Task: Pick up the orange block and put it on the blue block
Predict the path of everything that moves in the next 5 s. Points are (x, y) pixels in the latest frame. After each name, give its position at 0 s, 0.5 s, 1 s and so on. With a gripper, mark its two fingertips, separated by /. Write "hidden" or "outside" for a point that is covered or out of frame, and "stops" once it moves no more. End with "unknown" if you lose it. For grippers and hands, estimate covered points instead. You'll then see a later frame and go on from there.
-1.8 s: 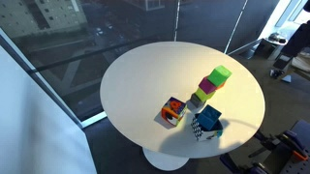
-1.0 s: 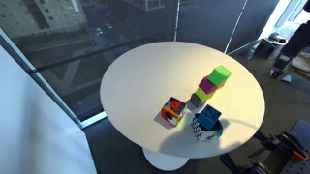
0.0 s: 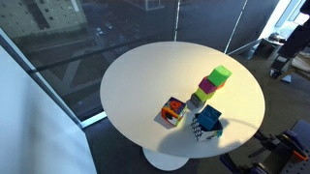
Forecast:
gripper: (291, 58)/(277, 69) (278, 56)/(261, 66) (266, 53)/(247, 60) (261, 50)/(242, 55) (254, 51)/(236, 55) (248, 53)/(230, 56) (248, 53)/(230, 57) (244, 57)/(227, 61) (237, 64)/(221, 67) (232, 69)/(217, 73) (230, 74)/(216, 78)

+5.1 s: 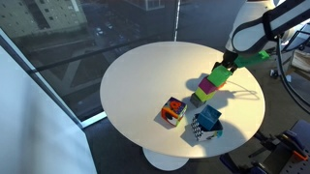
orange block: (215, 81) (215, 81) (216, 80) (218, 77) (222, 69) (230, 59) (240, 52) (253, 49) (259, 53) (260, 56) (260, 58)
gripper: (230, 74)/(216, 78) (228, 76)/(215, 80) (225, 78)/(214, 82) (222, 77)/(214, 79) (226, 67)/(218, 69) (234, 57)/(225, 59) (245, 49)/(235, 51) (258, 45)/(248, 48) (264, 49)/(255, 53) (265, 52)/(257, 57) (265, 52)/(257, 57)

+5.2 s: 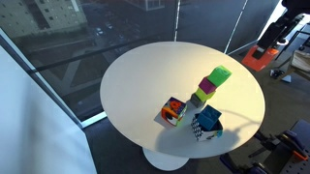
orange block: (260, 58) (255, 63) (252, 75) (247, 89) (240, 96) (233, 101) (226, 105) (222, 106) (219, 106) (215, 107) (215, 107)
gripper: (264, 53)/(256, 58) (260, 57)/(252, 64) (255, 69)/(248, 77) (251, 83)/(244, 92) (244, 91)/(236, 101) (237, 96)/(228, 105) (230, 99)/(222, 108) (226, 100)/(217, 109) (222, 100)/(213, 109) stops

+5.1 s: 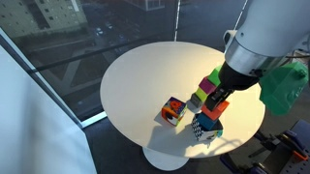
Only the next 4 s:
gripper: (220, 100)/(210, 108) (222, 99)/(208, 110) (223, 93)/(206, 106) (223, 82)/(204, 92) (233, 69)/(213, 77) (252, 63)/(232, 70) (271, 56)/(252, 65) (293, 48)/(275, 58) (308, 37)/(290, 46)

